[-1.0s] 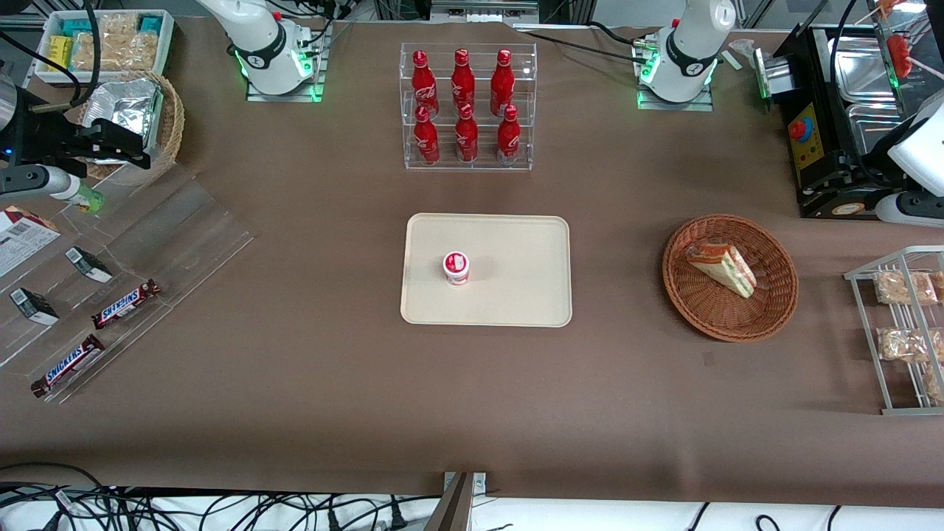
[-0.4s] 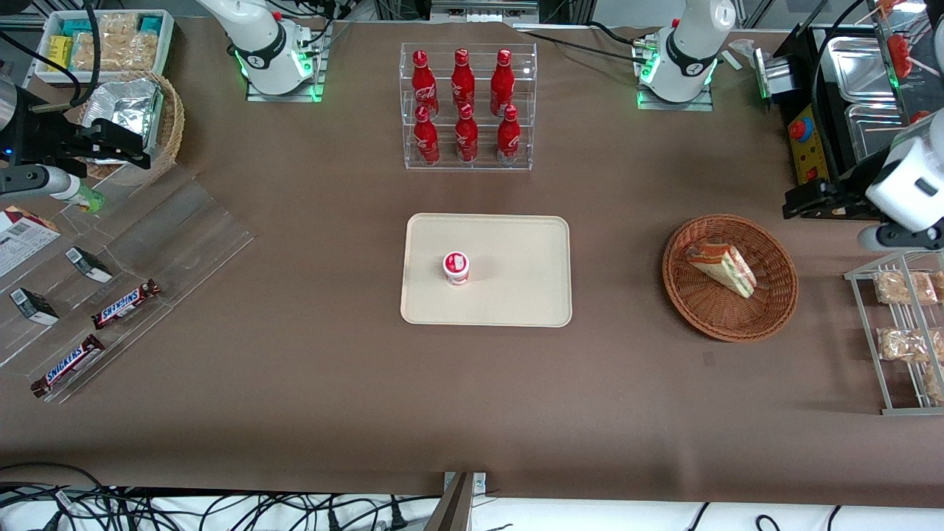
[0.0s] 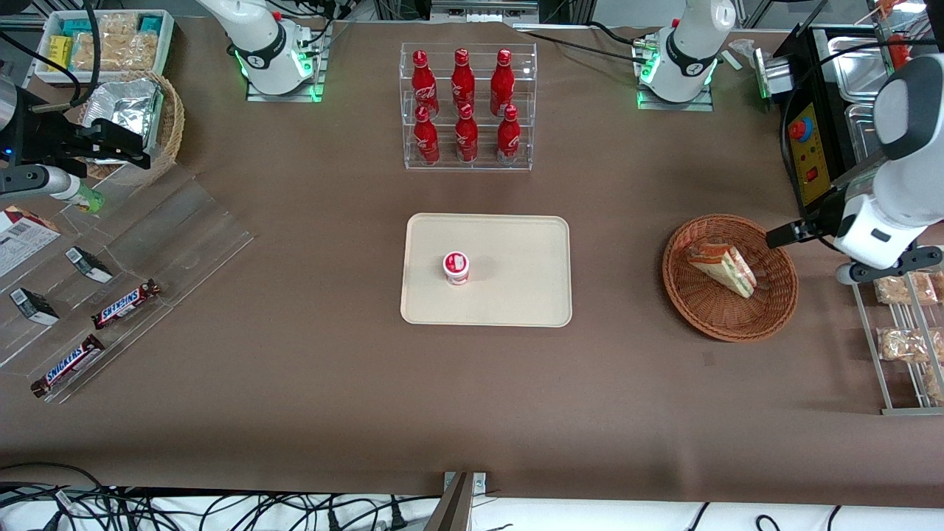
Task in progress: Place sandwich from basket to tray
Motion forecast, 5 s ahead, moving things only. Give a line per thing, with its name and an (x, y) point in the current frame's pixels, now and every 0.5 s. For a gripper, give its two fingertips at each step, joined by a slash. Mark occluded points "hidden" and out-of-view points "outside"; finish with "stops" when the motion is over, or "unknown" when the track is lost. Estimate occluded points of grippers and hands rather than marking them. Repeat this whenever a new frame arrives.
wrapped triangular sandwich: (723, 268) (723, 268) (723, 268) (723, 268) (723, 268) (736, 266) (759, 263) (781, 259) (734, 257) (636, 253) (587, 256)
gripper: (771, 243)/(820, 230) (749, 265)/(785, 239) (732, 275)/(757, 245) (719, 278)/(742, 249) (716, 278)/(733, 254) (722, 273)/(730, 263) (756, 267)/(762, 261) (783, 255)/(791, 249) (734, 251)/(743, 247) (633, 231)/(643, 230) (553, 240)/(562, 242)

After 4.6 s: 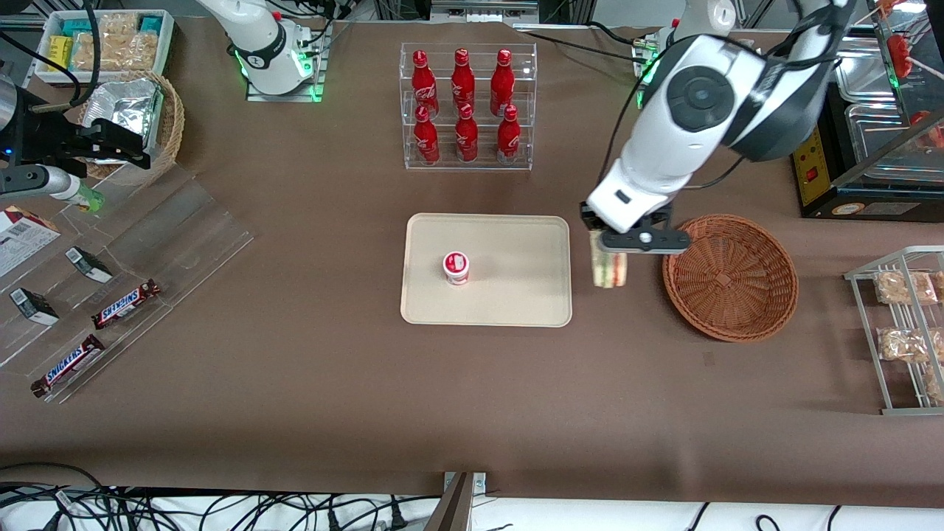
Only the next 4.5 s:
wrapped triangular sandwich: (608, 252) (579, 257) (551, 262) (533, 265) stops
gripper: (606, 234)/(616, 234) (544, 244)/(553, 246) (528, 255)/(537, 256) (528, 258)/(535, 258) (505, 262)/(542, 259) (554, 278)/(601, 266) (623, 285)/(670, 262) (649, 287)/(696, 262) (747, 259)/(801, 241) (809, 217)/(873, 216)

